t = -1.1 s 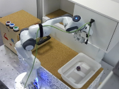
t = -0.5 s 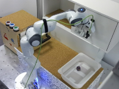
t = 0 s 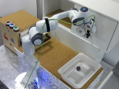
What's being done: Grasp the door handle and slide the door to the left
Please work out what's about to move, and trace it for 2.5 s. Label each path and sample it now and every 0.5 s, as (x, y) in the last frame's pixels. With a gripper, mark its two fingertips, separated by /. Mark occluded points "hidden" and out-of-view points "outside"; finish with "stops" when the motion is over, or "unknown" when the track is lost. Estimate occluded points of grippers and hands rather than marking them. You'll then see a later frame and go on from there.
white sliding cabinet door with black handle: (93, 27) (93, 27) (93, 27) (92, 27) (89, 25) (84, 23)
gripper: (91, 32)/(85, 29) (92, 31)/(86, 28) (92, 31)/(86, 28) (90, 30)/(88, 29) (86, 28)/(84, 28) (80, 25)/(78, 24)

